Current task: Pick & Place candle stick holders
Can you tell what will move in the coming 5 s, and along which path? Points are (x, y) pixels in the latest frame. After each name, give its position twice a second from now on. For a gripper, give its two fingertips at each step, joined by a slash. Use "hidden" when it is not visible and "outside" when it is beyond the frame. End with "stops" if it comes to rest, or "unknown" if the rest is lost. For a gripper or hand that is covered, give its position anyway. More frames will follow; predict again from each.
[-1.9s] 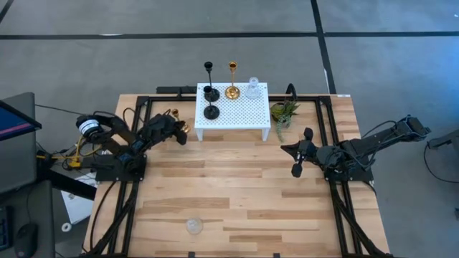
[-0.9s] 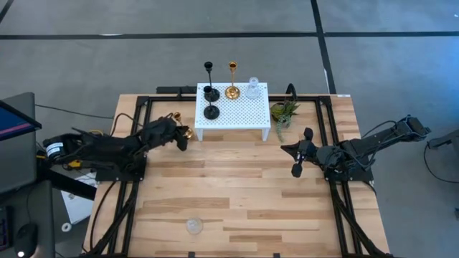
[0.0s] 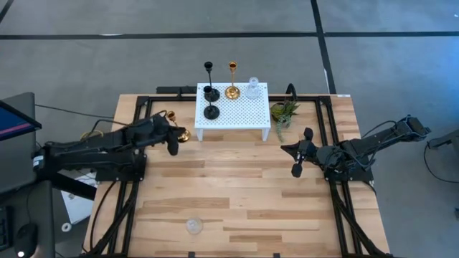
short gold candlestick holder: (178, 127) (191, 144) (205, 154) (213, 153) (213, 154) (214, 154) (215, 154) (218, 155) (220, 155) (233, 142) (229, 121)
robot's left gripper: (185, 129)/(186, 130) (197, 149)/(197, 149) (213, 156)/(213, 156) (220, 156)/(220, 156) (220, 156)/(220, 156) (220, 156)/(220, 156) (221, 155)/(221, 155) (225, 157)/(225, 158) (225, 155)/(225, 158) (215, 148)/(215, 150) (206, 151)/(206, 152)
robot's right gripper: (281, 147)/(281, 147) (280, 147)/(280, 147) (273, 151)/(273, 151) (249, 151)/(249, 151) (225, 153)/(225, 152) (215, 157)/(214, 147) (213, 156)/(212, 148) (213, 155)/(212, 150) (214, 153)/(214, 153) (229, 138)/(229, 138) (228, 117)/(228, 117)

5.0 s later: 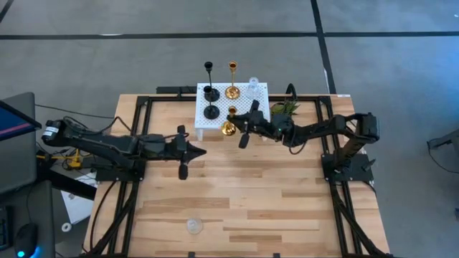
short gold candlestick holder: (229, 121) (231, 107) stops
robot's left gripper: (206, 151)/(206, 152) (204, 153)/(204, 153) (204, 153)/(204, 153) (204, 154)/(204, 154) (204, 154)/(204, 154) (204, 154)/(204, 154) (204, 154)/(204, 154) (204, 154)/(204, 154) (196, 169)/(196, 170) (182, 198)/(182, 198) (176, 207)/(176, 207)
robot's right gripper: (228, 117)/(228, 117) (227, 102)/(227, 101) (231, 95)/(231, 95) (229, 96)/(229, 96) (225, 99)/(225, 99) (227, 99)/(227, 99) (227, 104)/(229, 99) (236, 113)/(240, 103) (243, 148)/(243, 144) (242, 153)/(242, 153) (240, 153)/(240, 153)

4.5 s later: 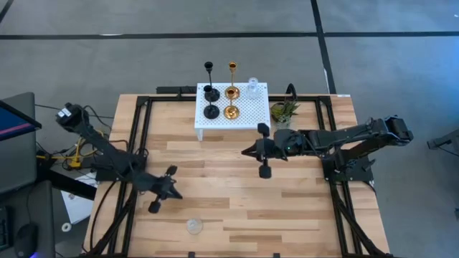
clear glass candlestick holder: (194, 226) (194, 226) (194, 226) (196, 225) (204, 220) (219, 201) (229, 190) (231, 186) (232, 184) stops
robot's left gripper: (182, 198)/(182, 198) (176, 207)/(176, 207) (181, 213)/(181, 213) (184, 232)/(184, 232) (199, 231)/(199, 231) (218, 208)/(218, 208) (227, 193)/(227, 193) (228, 187)/(228, 187) (218, 180)/(218, 180) (209, 175)/(209, 175) (209, 175)/(209, 175)
robot's right gripper: (242, 153)/(242, 153) (240, 153)/(240, 153) (239, 154)/(239, 154) (241, 155)/(241, 155) (242, 156)/(242, 156) (245, 158)/(245, 158) (249, 174)/(249, 174) (255, 177)/(255, 177) (243, 185)/(244, 179) (227, 187)/(229, 174) (222, 186)/(224, 175)

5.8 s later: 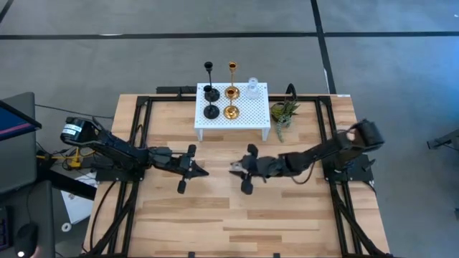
clear glass candlestick holder: (237, 168) (251, 135) (257, 110) stops
robot's right gripper: (228, 172)/(229, 167) (241, 133)/(243, 128) (249, 106)/(252, 102) (244, 105)/(248, 102) (248, 102)/(251, 99) (247, 104)/(252, 99) (246, 101)/(252, 95) (261, 105)/(265, 99) (261, 132)/(261, 132) (260, 145)/(260, 145) (264, 146)/(264, 146)

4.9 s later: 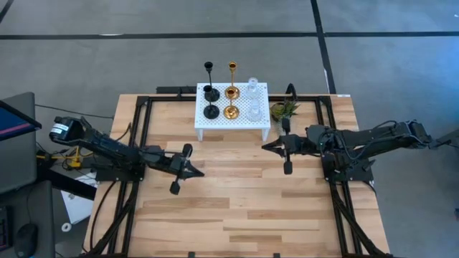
robot's left gripper: (205, 175)/(204, 175) (196, 173)/(196, 173) (197, 168)/(197, 168) stops
robot's right gripper: (262, 147)/(262, 147) (278, 145)/(278, 145) (292, 141)/(292, 141) (303, 142)/(303, 142) (308, 141)/(308, 141) (297, 148)/(297, 148) (290, 156)/(290, 156) stops

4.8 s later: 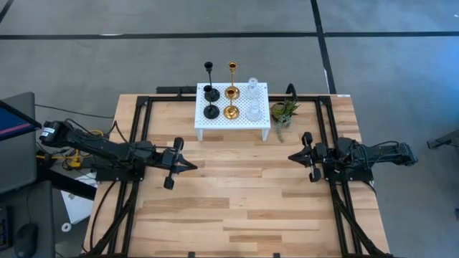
robot's left gripper: (197, 168)/(197, 168) (197, 168)/(197, 168) (195, 163)/(195, 163) (184, 159)/(184, 159) (177, 157)/(177, 157) (174, 157)/(174, 157) (176, 158)/(176, 158) (180, 162)/(180, 163) (183, 167)/(183, 167) stops

